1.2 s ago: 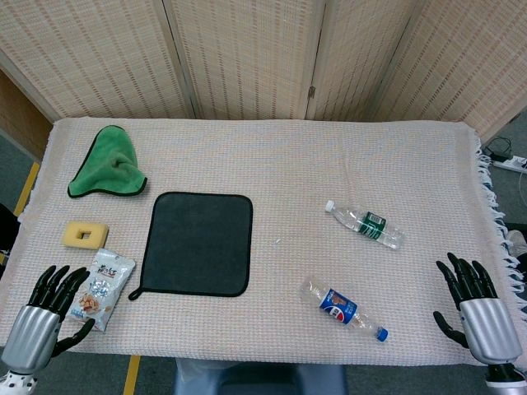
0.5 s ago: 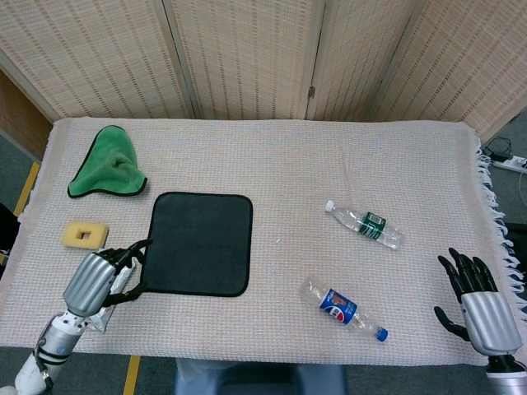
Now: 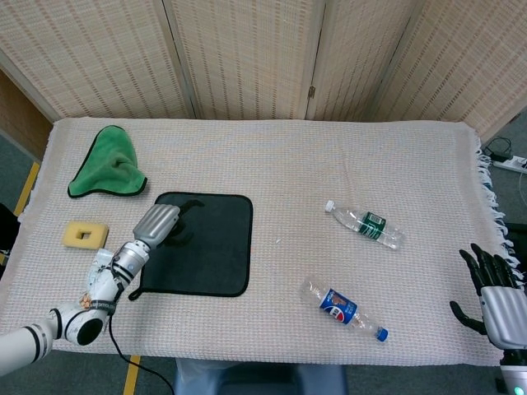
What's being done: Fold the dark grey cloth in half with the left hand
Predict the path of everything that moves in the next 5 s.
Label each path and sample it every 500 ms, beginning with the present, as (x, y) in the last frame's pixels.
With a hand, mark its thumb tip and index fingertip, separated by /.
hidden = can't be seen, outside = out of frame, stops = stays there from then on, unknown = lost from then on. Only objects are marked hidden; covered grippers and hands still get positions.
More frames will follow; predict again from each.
dark grey and yellow cloth: (198, 244) (198, 244) (198, 244) (198, 244) (198, 244) (198, 245) (198, 245) (198, 245) (198, 249) (198, 259) (197, 266)
left robot hand: (189, 238)/(203, 205) (179, 212)/(190, 186) (186, 209)/(190, 193) (191, 209)/(194, 192) (190, 207)/(192, 196) (188, 205)/(189, 200) (187, 204)/(188, 199) (189, 203)/(191, 198) (189, 217)/(190, 211) (186, 249)/(187, 244) (182, 273)/(183, 269)
right robot hand: (452, 303)/(461, 251) (462, 297)/(474, 246) (463, 296)/(475, 245) (467, 296)/(480, 245) (468, 297)/(482, 246) (466, 297)/(479, 246) (464, 297)/(477, 247) (461, 300)/(472, 249) (454, 305)/(462, 253) (446, 312)/(451, 260) (443, 317)/(447, 265)

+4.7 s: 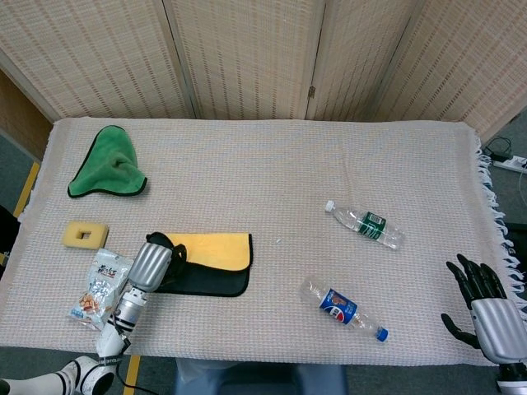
left robot hand: (183, 263)/(184, 258) (181, 280)/(183, 276) (179, 292)/(183, 286) (173, 300)/(183, 281) (189, 310)/(203, 279) (212, 309)/(228, 279) (214, 310)/(230, 282) (215, 316)/(231, 290) (217, 319)/(233, 291) (204, 301)/(220, 267) (178, 303)/(191, 274)
right robot hand: (443, 315)/(448, 263) (442, 318)/(446, 267) (442, 319)/(445, 267) (441, 319)/(445, 267) (441, 320)/(445, 268) (445, 321)/(450, 268) (451, 323)/(458, 270) (452, 325)/(460, 271) (457, 324)/(468, 272) (456, 325)/(465, 272) (450, 325)/(458, 272)

